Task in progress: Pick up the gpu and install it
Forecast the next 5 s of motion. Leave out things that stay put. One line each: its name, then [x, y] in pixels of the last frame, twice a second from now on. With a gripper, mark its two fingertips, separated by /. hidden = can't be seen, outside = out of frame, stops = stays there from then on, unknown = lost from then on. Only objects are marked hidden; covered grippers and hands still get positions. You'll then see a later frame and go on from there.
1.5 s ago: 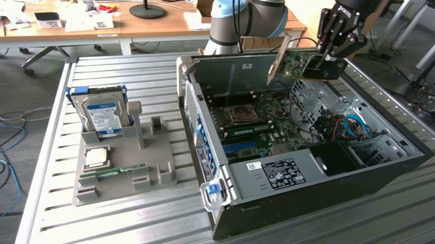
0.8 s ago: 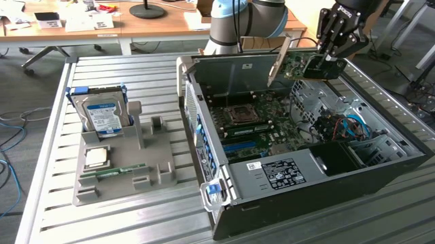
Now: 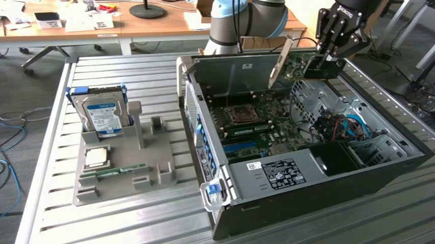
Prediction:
green graphics card with metal bracket: [309, 66] [308, 67] [308, 67] [308, 68] [308, 69] [307, 71] [305, 73] [304, 74] [304, 74] [304, 75] [302, 77]
gripper: [318, 63]/[322, 68] [318, 64]/[322, 68] [318, 64]/[322, 69] [318, 65]/[322, 70] [318, 66]/[322, 71] [317, 68]/[321, 73] [315, 70]/[319, 75] [315, 71]/[319, 76] [315, 71]/[319, 76] [313, 74]/[317, 79] [313, 74]/[317, 79]

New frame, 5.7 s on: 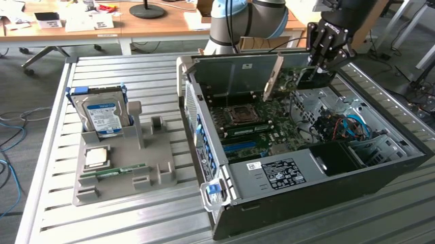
green graphics card with metal bracket: [299, 79] [297, 79] [295, 80] [294, 81] [293, 82] [293, 82] [292, 84] [291, 86] stops
gripper: [309, 75]/[313, 79] [306, 75]/[310, 80] [305, 75]/[309, 80] [304, 76]/[308, 81] [303, 78]/[307, 83] [303, 78]/[307, 83] [302, 80]/[306, 85] [301, 81]/[305, 86] stops

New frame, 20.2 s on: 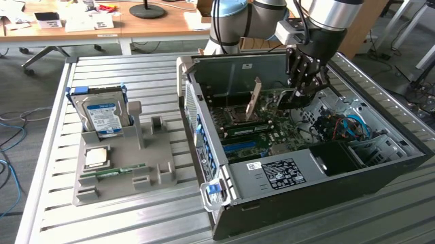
green graphics card with metal bracket: [279, 100] [278, 100] [276, 101] [274, 102] [273, 104] [272, 106] [270, 108] stops
gripper: [290, 96]/[293, 101] [289, 96]/[293, 101] [287, 97]/[290, 102] [285, 97]/[289, 102] [284, 99]/[287, 105] [283, 102]/[286, 107] [282, 103]/[285, 109] stops

